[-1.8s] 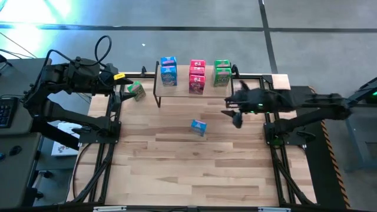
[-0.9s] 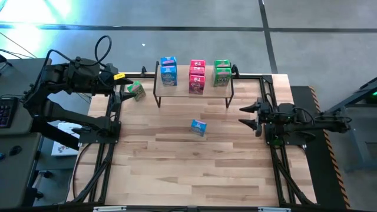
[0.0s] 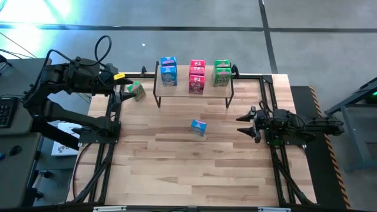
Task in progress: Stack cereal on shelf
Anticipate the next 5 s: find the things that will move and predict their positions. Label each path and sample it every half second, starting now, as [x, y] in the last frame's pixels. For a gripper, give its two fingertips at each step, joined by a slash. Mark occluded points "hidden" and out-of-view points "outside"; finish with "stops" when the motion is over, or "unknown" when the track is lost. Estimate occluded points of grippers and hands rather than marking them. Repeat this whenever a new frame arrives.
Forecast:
robot's left gripper: [133, 83]/[136, 94] [133, 83]/[136, 94] [135, 82]/[138, 93] [151, 83]/[153, 95] [173, 95]/[173, 108] [189, 108]/[188, 119] [199, 114]/[197, 127] [202, 118]/[200, 130] [202, 120]/[200, 132] [199, 123]/[198, 131] [197, 126]/[196, 131]

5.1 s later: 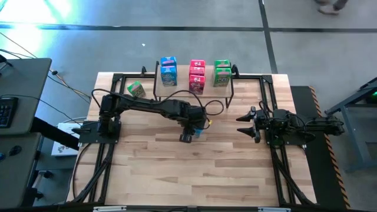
blue cereal box: [195, 130] [179, 118] [171, 101] [169, 90] [169, 85] stops
robot's left gripper: [196, 126]/[194, 131] [180, 115]/[179, 121] [170, 97]/[170, 103] [168, 86]/[168, 92] [167, 82]/[167, 87] [168, 82]/[168, 88] [168, 81]/[168, 88] [168, 77]/[169, 86] [167, 75]/[168, 86] [163, 72]/[165, 83] [143, 70]/[148, 80]

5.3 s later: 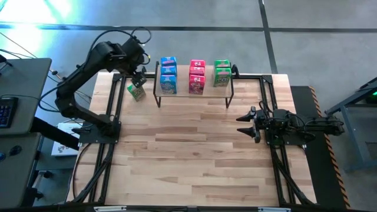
green cereal box: [137, 91] [137, 91] [137, 91] [137, 92] [137, 93] [137, 95] [137, 105] [145, 117] [163, 120] [179, 120] [184, 127]
robot's left gripper: [132, 69]/[139, 77] [130, 79]/[138, 84] [130, 83]/[139, 88] [131, 87]/[139, 92] [132, 89]/[137, 93] [132, 93]/[135, 96] [130, 101]/[133, 105] [140, 113]/[141, 118] [158, 118]/[159, 123] [175, 117]/[176, 123] [182, 122]/[182, 128]

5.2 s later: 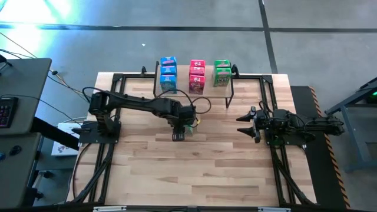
robot's left gripper: [182, 124]/[182, 130] [182, 125]/[183, 132] [181, 122]/[182, 132] [183, 112]/[185, 122] [175, 105]/[178, 114] [162, 99]/[165, 107] [150, 94]/[151, 102] [142, 93]/[143, 102] [138, 95]/[138, 105] [134, 96]/[135, 106] [133, 97]/[133, 108]
robot's right gripper: [236, 129]/[236, 120] [236, 129]/[236, 120] [236, 129]/[236, 120] [236, 130]/[235, 121] [236, 129]/[235, 121] [235, 126]/[236, 117] [236, 122]/[236, 115] [250, 111]/[246, 103] [232, 111]/[230, 102] [209, 116]/[209, 106] [191, 125]/[192, 115]

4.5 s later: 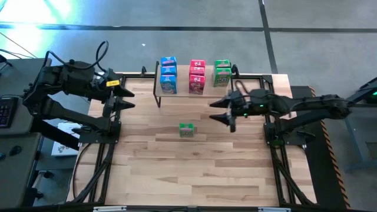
green cereal box: [186, 130] [186, 130] [186, 130] [186, 130] [186, 130] [186, 132] [189, 127] [205, 114] [219, 104] [225, 97] [225, 88]
robot's right gripper: [211, 115]/[211, 105] [192, 125]/[193, 115] [186, 128]/[189, 118] [186, 131]/[189, 121] [188, 132]/[191, 122] [188, 131]/[190, 125] [190, 127]/[191, 121] [209, 114]/[211, 109] [223, 103]/[225, 97] [227, 96]/[229, 91] [228, 86]/[229, 80]

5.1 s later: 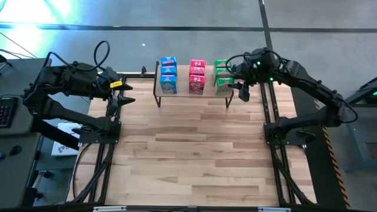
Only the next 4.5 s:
robot's right gripper: [228, 85]/[229, 79] [225, 86]/[227, 81] [225, 84]/[226, 79] [224, 85]/[225, 80] [225, 85]/[227, 80] [225, 86]/[227, 79] [226, 85]/[229, 76] [231, 85]/[234, 75] [237, 93]/[238, 82] [238, 108]/[238, 98]

